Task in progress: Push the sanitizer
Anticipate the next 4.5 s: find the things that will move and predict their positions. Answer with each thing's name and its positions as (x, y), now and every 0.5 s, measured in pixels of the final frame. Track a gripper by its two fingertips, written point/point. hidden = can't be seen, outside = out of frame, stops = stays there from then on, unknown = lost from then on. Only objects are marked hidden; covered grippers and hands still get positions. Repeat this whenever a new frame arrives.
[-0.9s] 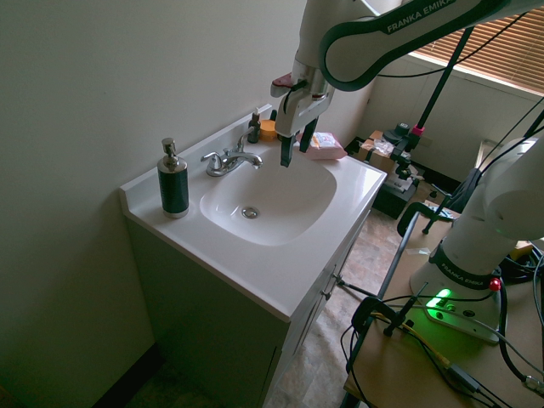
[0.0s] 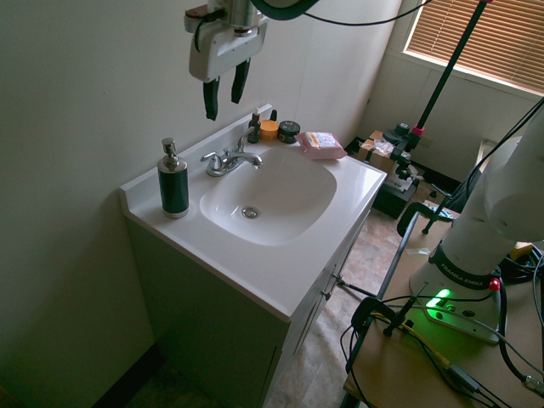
robot gripper: (212, 119)/(235, 102) (192, 119)/(209, 107) (173, 121)/(184, 113) (171, 131)/(179, 126) (169, 141)/(173, 139) (169, 147)/(173, 146) (169, 128)/(173, 126) (214, 109)/(218, 107) (268, 129)/(277, 122) (287, 150)/(301, 139)

